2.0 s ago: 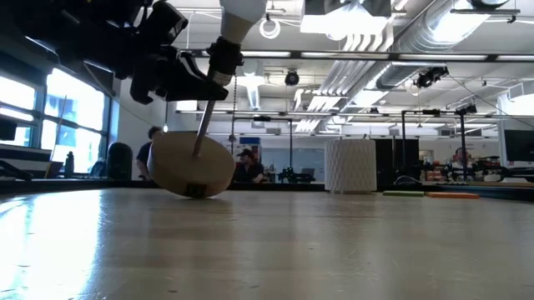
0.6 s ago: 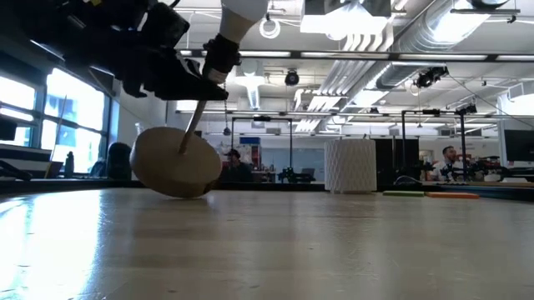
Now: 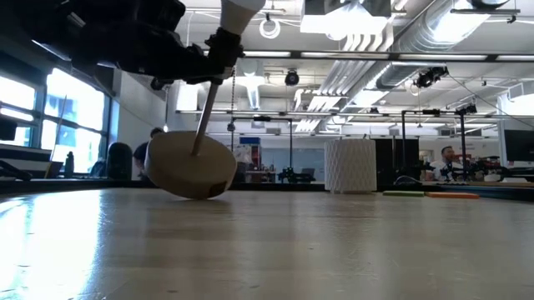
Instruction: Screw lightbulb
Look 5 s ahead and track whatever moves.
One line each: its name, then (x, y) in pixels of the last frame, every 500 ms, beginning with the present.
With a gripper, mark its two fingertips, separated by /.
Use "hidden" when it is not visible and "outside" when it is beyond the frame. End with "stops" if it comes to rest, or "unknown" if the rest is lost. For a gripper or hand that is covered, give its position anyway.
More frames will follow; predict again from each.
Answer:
lamp with round wooden base: (199, 134) (196, 133) (194, 131) (194, 132) (194, 132) (200, 127) (196, 119) (204, 125) (211, 131) stops
robot's left gripper: (233, 70)/(224, 67) (230, 65)/(222, 63) (230, 67)/(222, 64) (232, 71)/(225, 68) (232, 71)/(225, 69) (232, 72)/(225, 70) (224, 73)/(220, 72) (230, 76)/(222, 72) (244, 56)/(233, 47) (246, 57)/(238, 53) (242, 54)/(232, 48)
robot's right gripper: outside outside outside outside outside/(253, 2) outside outside outside outside outside outside

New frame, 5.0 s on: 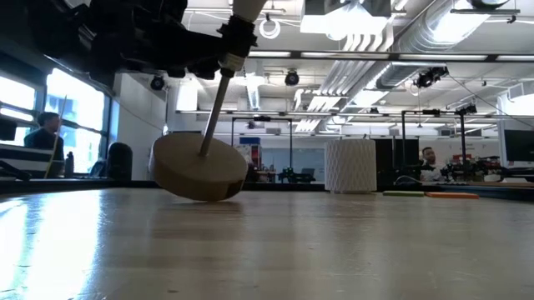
lamp with round wooden base: (208, 129) (191, 133) (216, 150) (274, 163) (280, 164) (279, 164) (277, 163) (276, 151) (273, 141) (265, 139) (259, 139)
white light bulb: (249, 0) (281, 24) (319, 122) (364, 177) (382, 181) (384, 181) (383, 181) (355, 93) (300, 21) (278, 13) (282, 16)
robot's left gripper: (242, 54)/(232, 48) (243, 59)/(234, 53) (243, 66)/(239, 64) (248, 75)/(247, 74) (320, 131)/(312, 138) (337, 163)/(324, 177) (331, 179)/(321, 189) (320, 148)/(314, 154) (292, 86)/(290, 88) (283, 84)/(285, 87) (276, 88)/(278, 94)
robot's right gripper: outside outside outside/(323, 10) (388, 52)/(406, 63) (473, 108)/(502, 125) (467, 110)/(494, 137) (456, 101)/(482, 130) (443, 81)/(465, 114) (395, 5)/(406, 51) outside outside/(313, 7)

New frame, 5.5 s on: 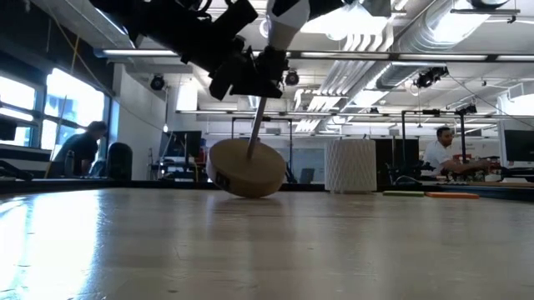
lamp with round wooden base: (252, 138) (251, 136) (245, 136) (237, 137) (229, 137) stops
white light bulb: (286, 18) (287, 11) (293, 14) (302, 19) (310, 23) (311, 25) stops
robot's right gripper: (274, 16)/(291, 28) (296, 14)/(279, 7) outside outside/(336, 3) (295, 9)/(321, 34) (309, 27)/(305, 25) (306, 14)/(299, 14) outside (307, 2)/(339, 30) (298, 17)/(322, 38) (316, 41)/(303, 30)

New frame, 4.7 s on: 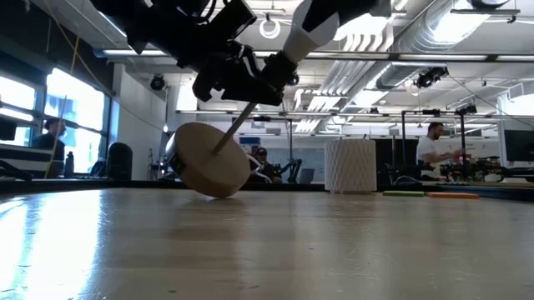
robot's right gripper: (303, 30)/(314, 40) (315, 36)/(303, 24) outside (391, 18)/(410, 41) (320, 13)/(351, 46) (305, 8)/(331, 36) (314, 32)/(317, 37) (321, 29)/(313, 24) outside/(332, 6) (303, 5)/(326, 41) (313, 25)/(315, 36)

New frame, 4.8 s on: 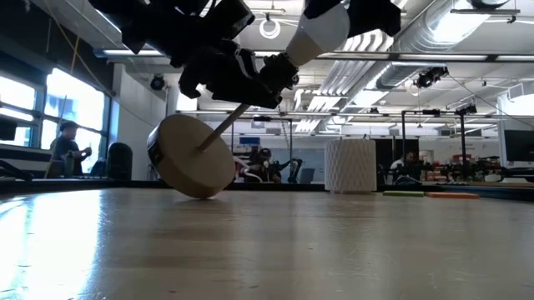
lamp with round wooden base: (216, 137) (217, 135) (213, 135) (222, 136) (271, 133) (254, 152) (249, 155) stops
white light bulb: (319, 32) (316, 16) (316, 7) (338, 35) (379, 119) (372, 120) (397, 165) (399, 156) (401, 148) (409, 169) (410, 184)
robot's left gripper: (280, 101)/(276, 104) (281, 99)/(276, 101) (279, 104)/(274, 107) (278, 105)/(275, 109) (287, 83)/(287, 83) (268, 117)/(270, 117) (238, 122)/(240, 121) (231, 125)/(233, 121) (216, 120)/(217, 115) (215, 96)/(215, 89) (213, 101)/(214, 95)
robot's right gripper: (306, 17)/(320, 43) (318, 23)/(306, 18) outside (341, 11)/(337, 28) (379, 116)/(382, 124) (362, 104)/(371, 116) (388, 150)/(397, 159) (393, 171)/(403, 180) (394, 157)/(406, 170) (398, 164)/(413, 172) (400, 187)/(417, 191)

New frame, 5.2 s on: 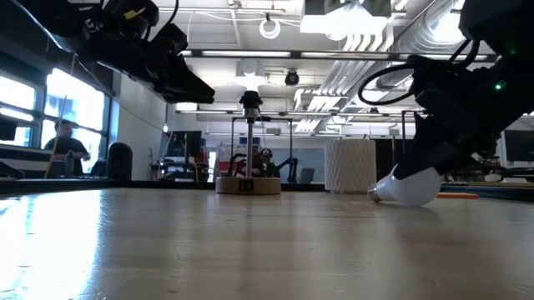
white light bulb: (408, 184) (405, 183) (393, 183) (381, 183) (394, 183) (401, 183) (388, 182) (376, 182) (389, 183) (401, 183) (393, 182)
robot's left gripper: (213, 101)/(214, 95) (214, 99)/(214, 94) (220, 83)/(221, 76) (212, 88)/(211, 82) (174, 65)/(173, 57) (152, 70)/(148, 60) (147, 84)/(142, 74) (146, 93)/(142, 84) (144, 82)/(136, 72) (139, 77)/(128, 65) (140, 77)/(128, 65)
robot's right gripper: (395, 177)/(412, 182) (385, 120)/(398, 124) (397, 84)/(401, 93) (383, 86)/(382, 92) (397, 73)/(396, 74) (417, 81)/(416, 83) (422, 76)/(421, 78) (410, 93)/(409, 94) (413, 83)/(412, 85) (416, 74)/(415, 76) (417, 76)/(415, 78)

